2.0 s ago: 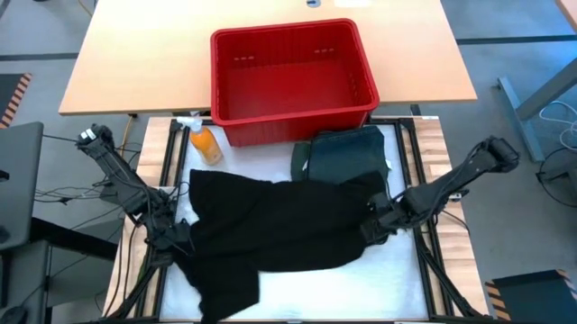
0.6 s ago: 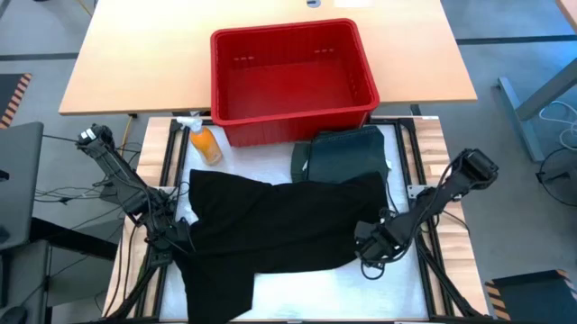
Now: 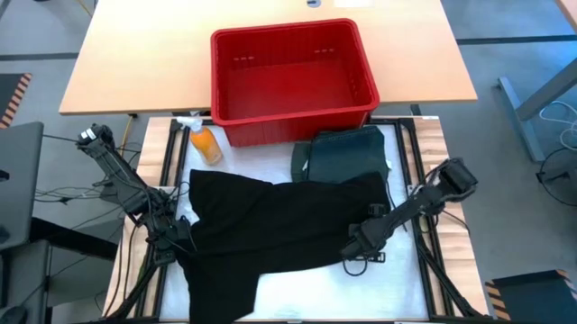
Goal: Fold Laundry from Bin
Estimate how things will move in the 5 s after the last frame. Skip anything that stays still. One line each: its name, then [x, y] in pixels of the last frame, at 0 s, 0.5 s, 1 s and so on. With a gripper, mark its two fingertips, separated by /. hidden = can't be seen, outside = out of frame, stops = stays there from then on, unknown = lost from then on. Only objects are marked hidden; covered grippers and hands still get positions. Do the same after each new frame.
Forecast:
black t-shirt: [269, 234] [268, 233] [268, 234] [276, 242] [279, 248] [278, 248] [278, 248] [277, 247] [279, 237] [284, 211] [284, 179]
robot's left gripper: [171, 258]/[171, 258] [173, 258]/[173, 258] [175, 260]/[175, 260] [169, 269]/[169, 269] [156, 274]/[156, 274] [161, 272]/[161, 272] [163, 272]/[163, 272] [167, 270]/[167, 270] [179, 269]/[179, 269] [172, 203]/[172, 203] [144, 150]/[144, 150]
robot's right gripper: [379, 232]/[380, 229] [358, 231]/[357, 231] [371, 226]/[371, 225] [413, 285]/[413, 284] [399, 288]/[399, 284] [395, 291]/[398, 279] [382, 261]/[389, 254] [376, 267]/[382, 263] [369, 242]/[370, 241] [393, 195]/[393, 195] [431, 112]/[431, 112]

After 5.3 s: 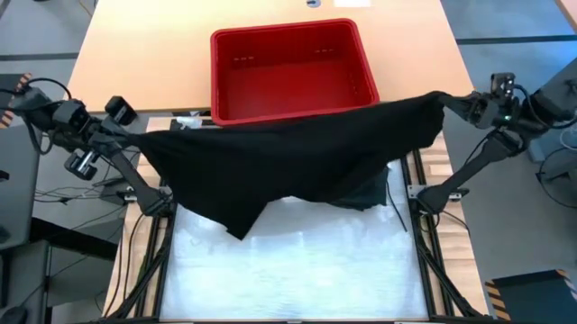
black t-shirt: [284, 160] [285, 202] [287, 244] [288, 286] [292, 240] [296, 194] [302, 198] [302, 194] [304, 184] stops
robot's left gripper: [137, 143]/[137, 143] [135, 141]/[135, 141] [155, 200]/[155, 200] [138, 304]/[138, 304] [183, 214]/[183, 214] [196, 164]/[196, 164] [208, 172]/[208, 172] [206, 158]/[206, 158] [191, 133]/[191, 133] [198, 131]/[198, 131] [217, 140]/[217, 140]
robot's right gripper: [436, 104]/[435, 104] [451, 99]/[451, 99] [388, 173]/[388, 173] [411, 246]/[411, 245] [399, 182]/[399, 182] [403, 142]/[403, 142] [422, 136]/[422, 136] [416, 131]/[417, 131] [412, 123]/[413, 123] [409, 124]/[411, 122] [420, 127]/[433, 121]

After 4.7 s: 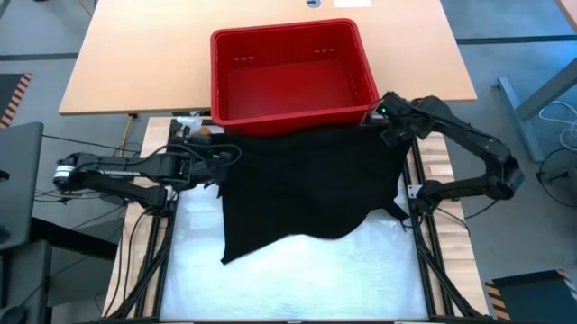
black t-shirt: [307, 184] [308, 185] [307, 186] [306, 186] [304, 186] [299, 191] [287, 201] [275, 212] stops
robot's left gripper: [210, 135]/[210, 135] [218, 141]/[218, 141] [224, 148]/[224, 148] [213, 157]/[217, 160] [233, 185]/[238, 193] [239, 234]/[241, 243] [198, 268]/[200, 278] [176, 286]/[177, 297] [184, 283]/[185, 293] [185, 285]/[187, 295] [190, 286]/[192, 296]
robot's right gripper: [408, 128]/[415, 125] [419, 130]/[431, 125] [403, 138]/[416, 133] [377, 156]/[389, 151] [352, 189]/[360, 180] [342, 200]/[350, 190] [344, 206]/[351, 196] [363, 203]/[373, 194] [361, 176]/[372, 171] [366, 181]/[375, 177] [370, 186]/[378, 188]

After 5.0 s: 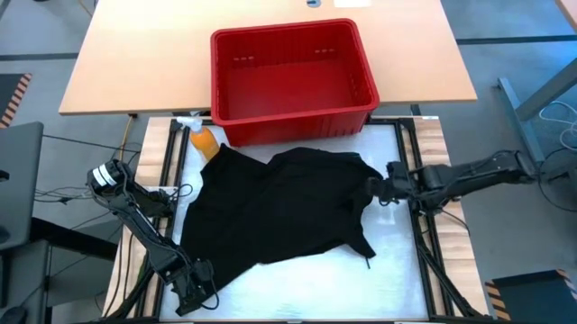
black t-shirt: [276, 211] [276, 211] [276, 211] [277, 211] [279, 209] [279, 209] [279, 209] [279, 208] [281, 210] [283, 216] [284, 223]
robot's left gripper: [190, 286]/[192, 296] [193, 286]/[196, 296] [192, 287]/[195, 297] [192, 287]/[195, 297] [193, 287]/[195, 297] [192, 287]/[194, 297] [199, 279]/[200, 289] [205, 273]/[205, 283] [203, 276]/[203, 281] [201, 280]/[201, 280] [190, 286]/[190, 286]
robot's right gripper: [370, 186]/[378, 188] [371, 191]/[378, 194] [367, 186]/[372, 188] [377, 180]/[378, 180] [400, 164]/[401, 164] [387, 181]/[396, 178] [367, 258]/[370, 249] [366, 262]/[372, 251] [373, 255]/[373, 255] [403, 279]/[403, 278] [400, 315]/[401, 314]

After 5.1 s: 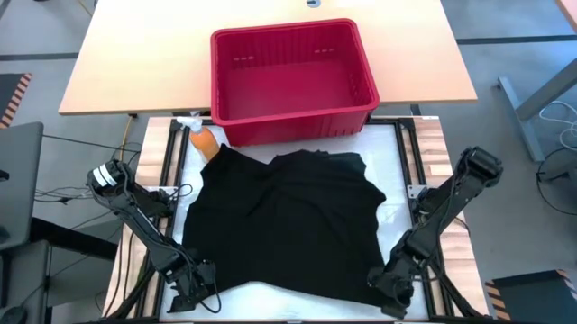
black t-shirt: [284, 224] [284, 224] [283, 223] [283, 223] [285, 219] [290, 209] [290, 196] [290, 191] stops
robot's left gripper: [191, 286]/[191, 286] [187, 282]/[187, 282] [197, 273]/[195, 281] [208, 271]/[205, 284] [204, 271]/[203, 272] [207, 216]/[207, 216] [199, 180]/[199, 180] [212, 165]/[212, 165] [217, 161]/[217, 162] [209, 156]/[212, 164] [219, 195]/[220, 205]
robot's right gripper: [400, 316]/[401, 315] [392, 314]/[392, 313] [388, 312]/[388, 311] [387, 311]/[387, 310] [387, 311]/[388, 310] [388, 262]/[388, 262] [394, 217]/[394, 216] [398, 195]/[398, 195] [392, 185]/[393, 185] [388, 192]/[396, 189] [363, 200]/[371, 196]

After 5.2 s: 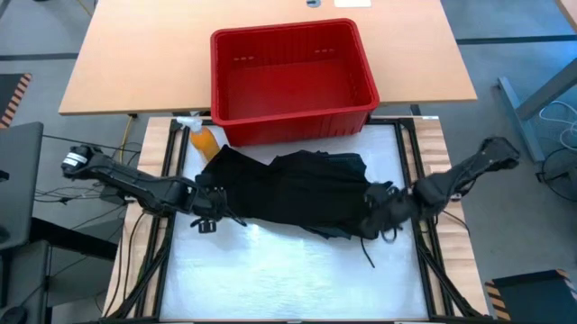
black t-shirt: [288, 191] [289, 191] [289, 191] [290, 194] [294, 207] [287, 212] stops
robot's left gripper: [219, 200]/[220, 209] [217, 202]/[217, 211] [218, 200]/[219, 208] [214, 206]/[214, 206] [210, 214]/[210, 214] [194, 222]/[194, 222] [196, 223]/[196, 228] [202, 219]/[202, 229] [204, 214]/[205, 224] [242, 213]/[244, 222] [253, 228]/[254, 238]
robot's right gripper: [361, 218]/[368, 211] [369, 246]/[374, 236] [370, 233]/[376, 225] [394, 232]/[394, 231] [400, 265]/[401, 261] [380, 269]/[386, 263] [366, 236]/[374, 235] [361, 224]/[369, 221] [377, 222]/[378, 222] [375, 223]/[376, 223] [373, 218]/[379, 215]

